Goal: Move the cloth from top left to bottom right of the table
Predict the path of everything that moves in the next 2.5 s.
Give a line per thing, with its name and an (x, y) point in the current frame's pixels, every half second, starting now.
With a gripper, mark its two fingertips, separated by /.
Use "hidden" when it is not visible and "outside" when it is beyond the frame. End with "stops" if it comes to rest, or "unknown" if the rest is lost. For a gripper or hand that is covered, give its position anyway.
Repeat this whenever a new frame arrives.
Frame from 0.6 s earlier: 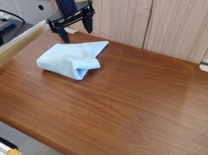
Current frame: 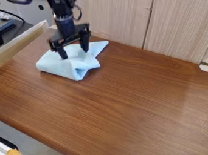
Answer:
light blue cloth: (71, 60) (70, 61) (70, 61) (82, 73) (101, 93) (109, 107)
black robot gripper: (65, 59)/(86, 52) (59, 66)/(80, 61) (58, 68)/(78, 62) (69, 79)/(91, 74) (84, 98)/(110, 95) (90, 112)/(119, 110)

